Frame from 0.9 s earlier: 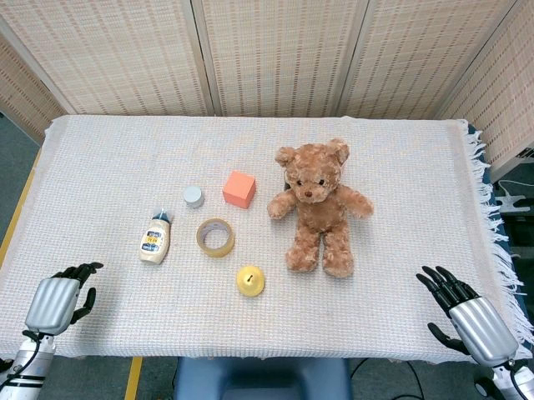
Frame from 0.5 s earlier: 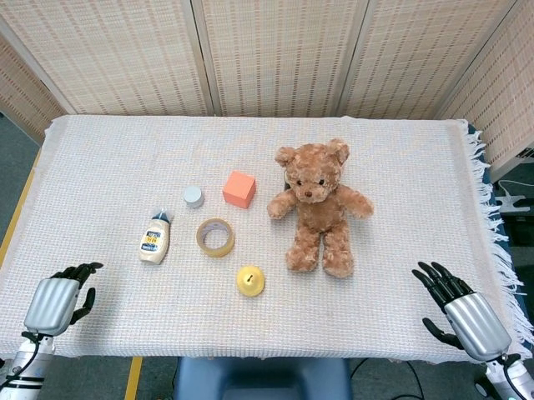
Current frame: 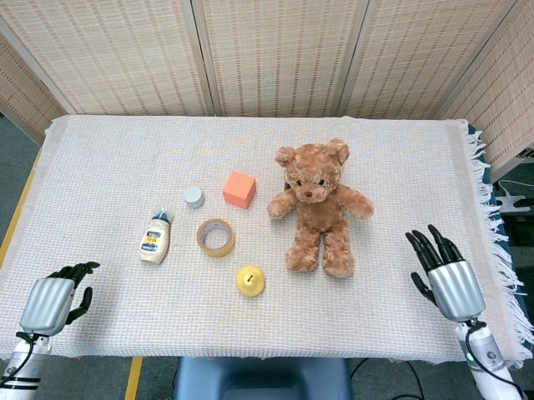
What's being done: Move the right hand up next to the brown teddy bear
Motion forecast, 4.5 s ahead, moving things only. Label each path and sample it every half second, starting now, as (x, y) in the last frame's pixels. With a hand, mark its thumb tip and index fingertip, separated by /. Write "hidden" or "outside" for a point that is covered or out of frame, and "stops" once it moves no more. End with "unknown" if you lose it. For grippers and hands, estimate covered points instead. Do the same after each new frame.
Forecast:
left robot hand: (89, 288)/(99, 265) (90, 290)/(100, 267) (89, 290)/(100, 267) (89, 290)/(100, 267) (93, 292)/(103, 269) (94, 294)/(105, 270) stops
right robot hand: (413, 274)/(407, 234) (382, 244)/(372, 216) (370, 227)/(361, 200) (368, 221)/(358, 193) (366, 216)/(356, 198) (370, 211)/(362, 193) stops

